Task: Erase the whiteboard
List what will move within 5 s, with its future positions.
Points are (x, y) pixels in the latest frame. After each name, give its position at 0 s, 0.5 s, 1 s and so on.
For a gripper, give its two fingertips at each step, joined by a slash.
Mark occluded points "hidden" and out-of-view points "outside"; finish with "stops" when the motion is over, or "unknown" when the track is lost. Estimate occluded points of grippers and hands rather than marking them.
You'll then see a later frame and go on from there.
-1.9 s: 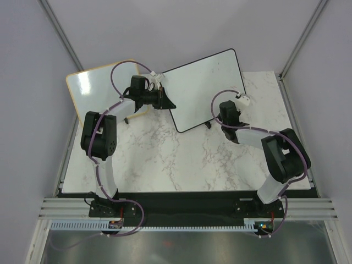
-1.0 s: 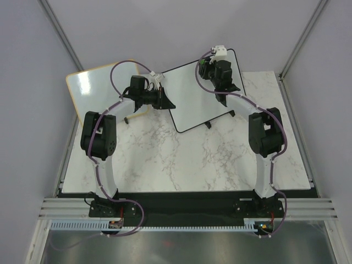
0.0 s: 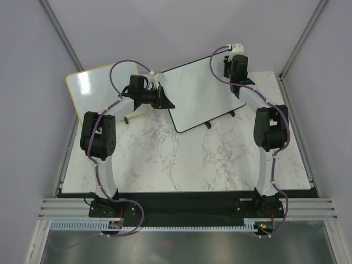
green eraser: hidden (202, 69) (201, 70) (200, 71) hidden hidden hidden hidden (231, 81) (225, 85) (224, 89)
robot's right gripper: (226, 66)/(230, 66) (201, 70)/(206, 69) (230, 60)/(234, 61) (199, 73)/(203, 71) (230, 78)/(234, 79) (198, 85)/(203, 84) (240, 94)/(244, 97) (234, 88)/(238, 90) (232, 82)/(235, 84) (232, 90)/(236, 92) (218, 89)/(221, 91)

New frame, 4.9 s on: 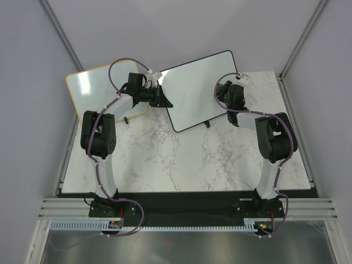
black-framed whiteboard: (202, 90) (205, 89) (209, 88) (212, 87) stops
green eraser: (222, 88) (237, 97) (237, 102) (242, 111) (251, 123) (257, 129) stops
robot's left gripper: (171, 106)/(172, 106) (174, 105)/(175, 105) (180, 104)/(181, 104) (181, 104)/(182, 105) (181, 104)/(182, 105) (181, 104)/(182, 105) (181, 103)/(182, 104) (181, 103)/(182, 104) (181, 105)/(182, 105) (179, 106)/(182, 106) (177, 110)/(182, 111)
robot's right gripper: (217, 89)/(221, 91) (237, 93)/(241, 95) (236, 103)/(240, 106) (239, 108)/(243, 110) (257, 125)/(261, 127) (247, 121)/(261, 124) (229, 118)/(239, 117) (231, 116)/(234, 116) (231, 119)/(234, 118) stops

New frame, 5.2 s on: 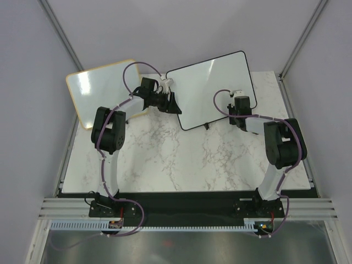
black-framed whiteboard: (212, 90) (214, 90) (216, 89) (219, 88) stops
robot's left gripper: (176, 111)/(182, 112) (174, 111)/(181, 113) (172, 109)/(180, 112) (170, 108)/(178, 111) (168, 108)/(176, 110) (168, 108)/(176, 110) (168, 108)/(176, 110) (166, 110)/(174, 113) (153, 126)/(161, 133) (137, 146)/(145, 156) (128, 149)/(139, 158)
robot's right gripper: (232, 119)/(234, 119) (232, 120)/(235, 120) (231, 121)/(234, 121) (228, 123)/(231, 123) (228, 123)/(231, 123) (227, 123)/(232, 124) (225, 122)/(235, 124) (222, 128)/(238, 130) (235, 128)/(252, 132) (239, 136)/(256, 140) (238, 137)/(254, 142)

